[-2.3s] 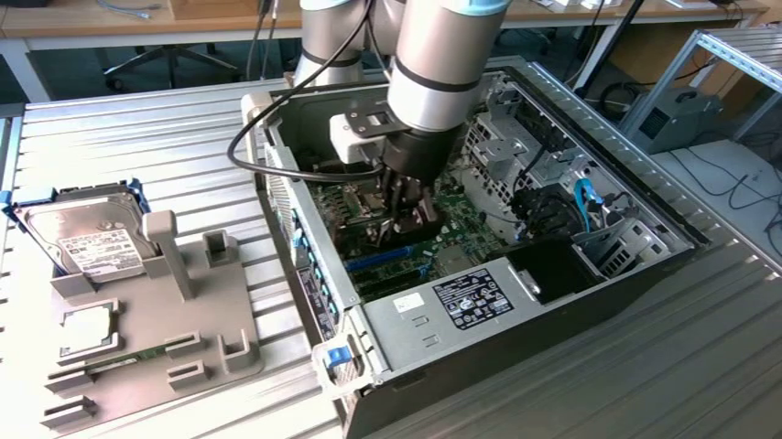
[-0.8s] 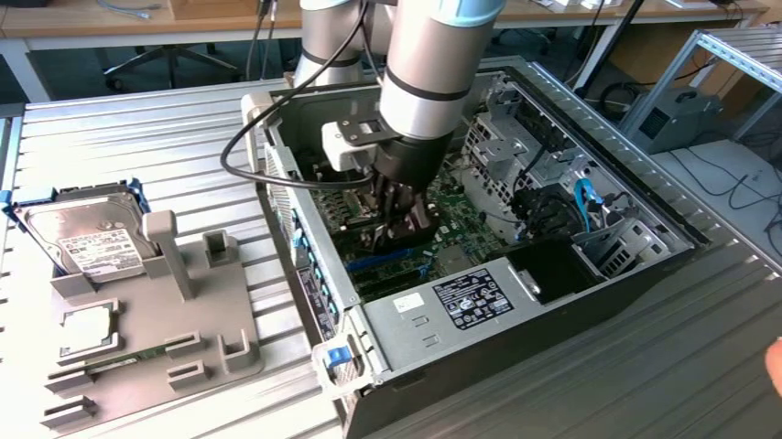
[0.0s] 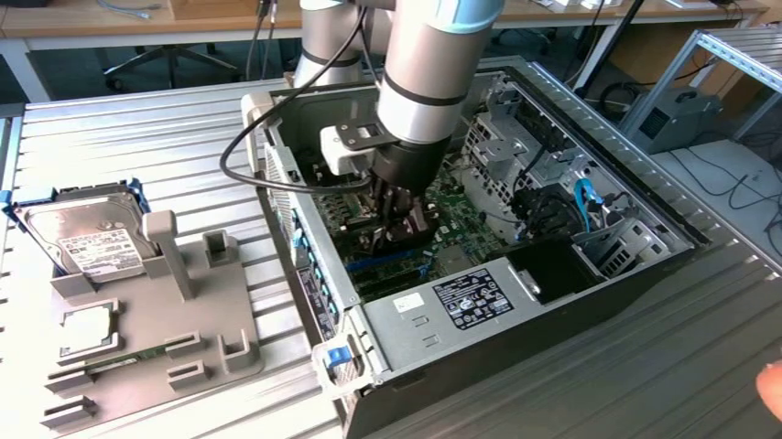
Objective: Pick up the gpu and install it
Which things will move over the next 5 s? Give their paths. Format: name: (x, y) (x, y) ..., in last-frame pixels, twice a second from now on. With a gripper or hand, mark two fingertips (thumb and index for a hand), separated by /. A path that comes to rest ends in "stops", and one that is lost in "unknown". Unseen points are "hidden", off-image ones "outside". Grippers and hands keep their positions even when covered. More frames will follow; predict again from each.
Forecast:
human hand: outside outside outside outside outside (751, 323)/(771, 255) (744, 327)/(757, 257) (743, 329)/(753, 259) (744, 331)/(754, 264) (750, 334)/(760, 278) (756, 337)/(766, 292)

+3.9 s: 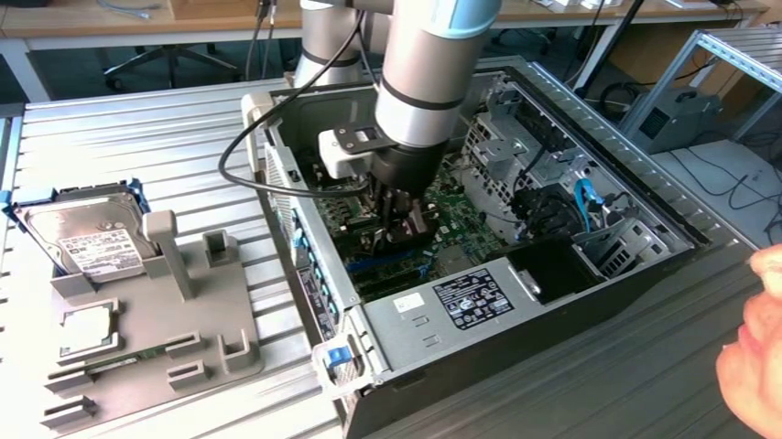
human hand: (743, 330)/(753, 261) (749, 334)/(759, 275) (755, 337)/(765, 289) (761, 340)/(771, 303) (765, 341)/(775, 311) outside outside outside outside outside outside
gripper: (381, 236)/(386, 246) (380, 236)/(385, 246) (381, 233)/(386, 243) (382, 228)/(387, 238) (382, 227)/(388, 237) (389, 225)/(395, 235) stops

